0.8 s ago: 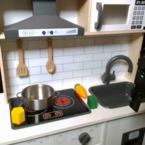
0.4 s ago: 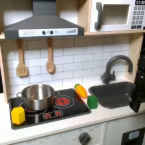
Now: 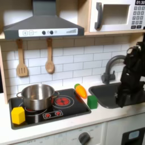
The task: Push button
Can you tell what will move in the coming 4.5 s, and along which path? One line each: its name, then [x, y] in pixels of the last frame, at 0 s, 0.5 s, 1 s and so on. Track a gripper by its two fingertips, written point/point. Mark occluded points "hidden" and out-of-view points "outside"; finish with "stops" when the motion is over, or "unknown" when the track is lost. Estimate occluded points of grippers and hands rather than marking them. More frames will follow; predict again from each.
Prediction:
gripper: [121, 106]/[132, 102] [107, 98]/[110, 97] [94, 86]/[94, 86] [82, 74]/[82, 74] [72, 62]/[72, 62] [66, 54]/[66, 54] [61, 46]/[61, 46] [55, 39]/[55, 39] [51, 36]/[51, 36] [48, 34]/[48, 34]

